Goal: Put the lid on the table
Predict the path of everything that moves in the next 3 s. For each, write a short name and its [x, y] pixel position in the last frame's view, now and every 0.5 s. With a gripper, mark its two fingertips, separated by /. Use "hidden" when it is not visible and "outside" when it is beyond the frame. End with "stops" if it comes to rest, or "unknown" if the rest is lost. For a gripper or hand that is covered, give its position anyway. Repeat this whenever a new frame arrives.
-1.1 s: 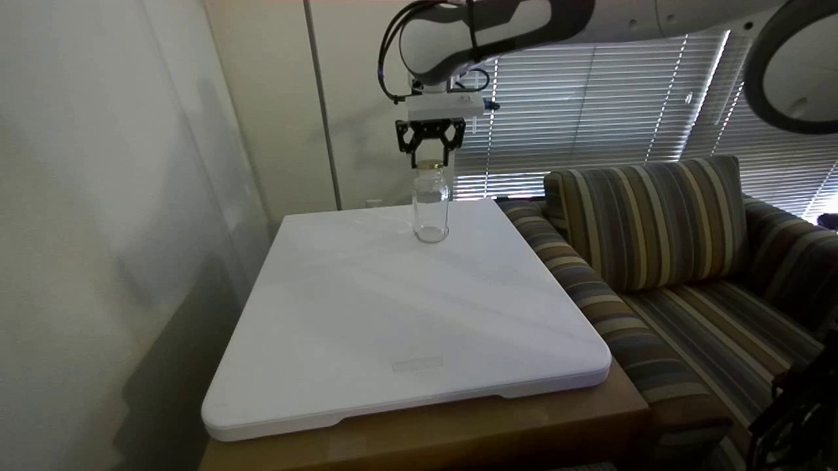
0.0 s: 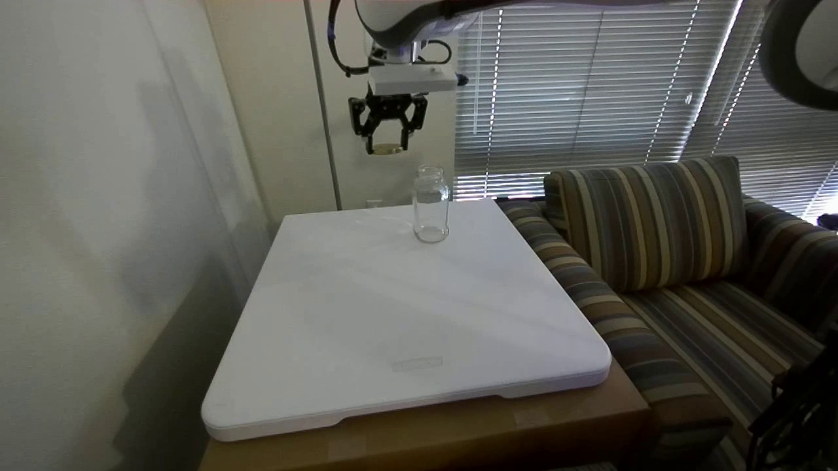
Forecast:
gold jar lid: [386, 149] [361, 177] [355, 211] [369, 244] [383, 277] stops
gripper: [402, 148]/[372, 152] [372, 173]/[339, 177] [372, 208]/[339, 215] [392, 255]/[360, 264] [402, 278]/[371, 285] [404, 279]/[364, 287] [410, 273]/[368, 282]

